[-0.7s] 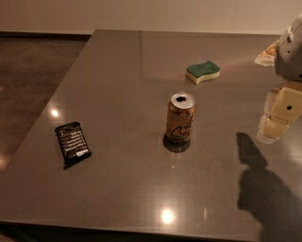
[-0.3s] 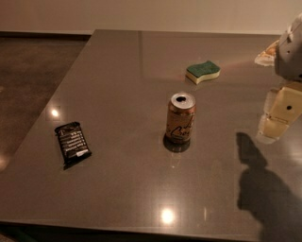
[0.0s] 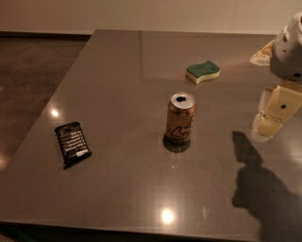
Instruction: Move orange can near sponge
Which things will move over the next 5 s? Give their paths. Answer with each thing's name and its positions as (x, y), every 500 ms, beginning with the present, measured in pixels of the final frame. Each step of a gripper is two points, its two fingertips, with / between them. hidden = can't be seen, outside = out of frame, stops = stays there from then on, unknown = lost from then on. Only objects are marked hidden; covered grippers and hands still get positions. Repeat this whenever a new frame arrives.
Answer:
orange soda can: (180, 118) (180, 118) (180, 118) (180, 118) (180, 118) (180, 117) (180, 115) (184, 106) (195, 85) (206, 69) (208, 70)
robot gripper: (258, 138)/(252, 60) (235, 137)/(232, 65) (218, 136)/(217, 70) (204, 136)/(204, 75) (193, 136)/(195, 78) (185, 133)/(188, 83) (180, 121)/(183, 92) (184, 111)/(187, 83) (194, 88)/(198, 64) (204, 71)/(208, 51) (206, 72)/(209, 52)

